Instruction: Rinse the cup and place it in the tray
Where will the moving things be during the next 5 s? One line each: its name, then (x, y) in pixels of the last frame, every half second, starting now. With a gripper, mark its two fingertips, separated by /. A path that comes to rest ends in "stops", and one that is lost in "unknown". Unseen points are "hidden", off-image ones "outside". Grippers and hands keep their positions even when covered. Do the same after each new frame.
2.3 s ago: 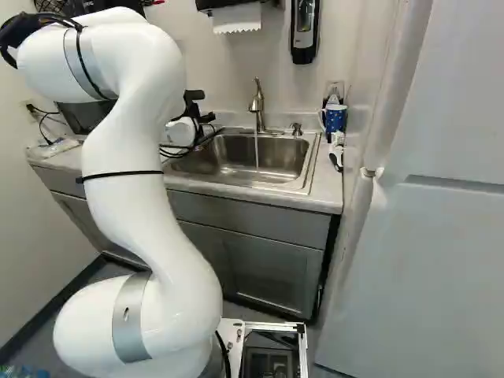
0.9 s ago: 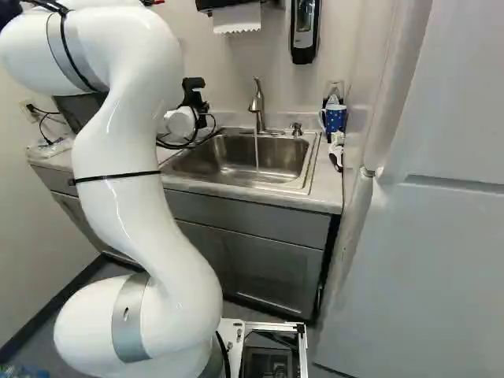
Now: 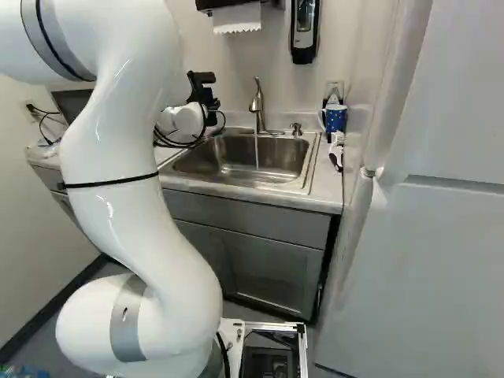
dark cup: (209, 117) (217, 121) (223, 128) (227, 135) (231, 141) (235, 146) (243, 147) (251, 146) (256, 146) stops
black robot gripper: (198, 112)/(219, 113) (206, 115)/(227, 116) (213, 122)/(233, 123) (217, 129)/(238, 129) (220, 135)/(241, 136) (224, 140)/(244, 141) (233, 140)/(253, 141) (241, 140)/(262, 141) (247, 140)/(267, 141) stops

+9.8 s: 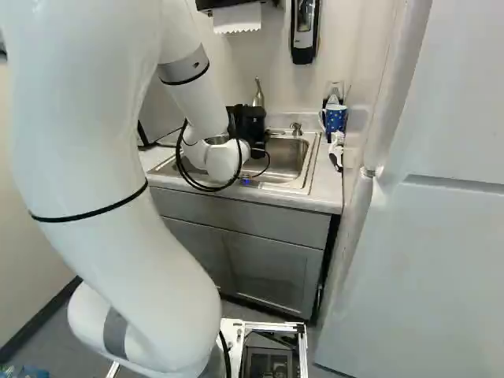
dark cup: (256, 146) (256, 146) (254, 146) (247, 146) (237, 146) (226, 141) (222, 135) (217, 132) (209, 128) (205, 126) (204, 125)
black robot gripper: (247, 140)/(267, 141) (247, 140)/(267, 141) (244, 140)/(265, 141) (237, 140)/(258, 141) (227, 140)/(247, 140) (216, 135)/(236, 136) (211, 129)/(232, 130) (206, 125)/(227, 126) (198, 120)/(219, 121) (194, 119)/(215, 120) (195, 118)/(215, 121)

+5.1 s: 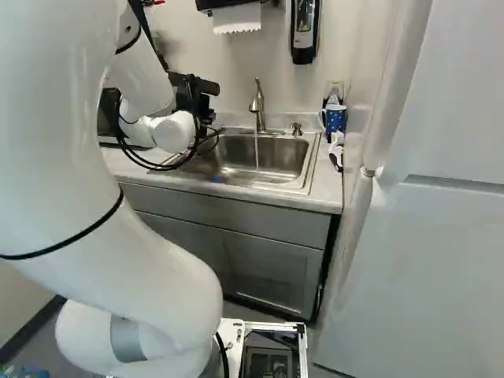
black robot gripper: (195, 117)/(215, 121) (197, 115)/(215, 123) (200, 113)/(214, 125) (203, 112)/(212, 126) (206, 111)/(211, 127) (208, 110)/(209, 128) (211, 111)/(207, 128) stops

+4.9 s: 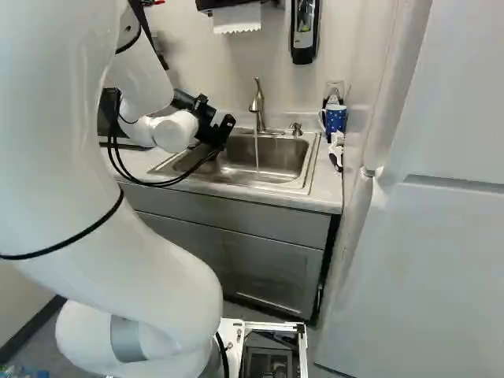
dark cup: (210, 118) (209, 118) (209, 118) (208, 118) (206, 119) (205, 120) (204, 122) (204, 123) stops
black robot gripper: (214, 113)/(203, 127) (212, 111)/(206, 128) (209, 110)/(208, 128) (206, 110)/(211, 127) (204, 111)/(212, 126) (201, 112)/(213, 125) (198, 114)/(215, 124) (196, 116)/(215, 122) (195, 117)/(215, 121) (194, 119)/(215, 120) (191, 118)/(212, 118)

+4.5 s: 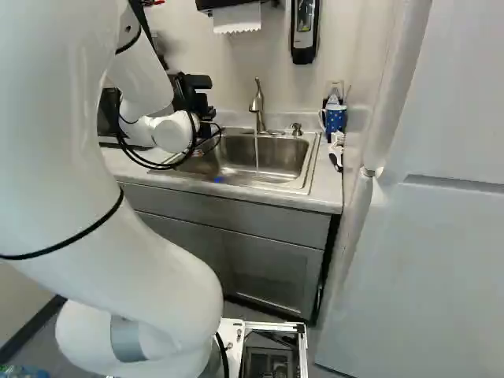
dark cup: (204, 126) (201, 125) (198, 123) (192, 122) (187, 121) (186, 121) (188, 124) (189, 129) stops
black robot gripper: (194, 119)/(215, 120) (191, 118)/(212, 118) (188, 116)/(208, 117) (182, 115)/(202, 116) (176, 114)/(197, 115) (175, 114)/(196, 115) (178, 118)/(198, 118) (179, 123)/(200, 124) (179, 126)/(201, 126) stops

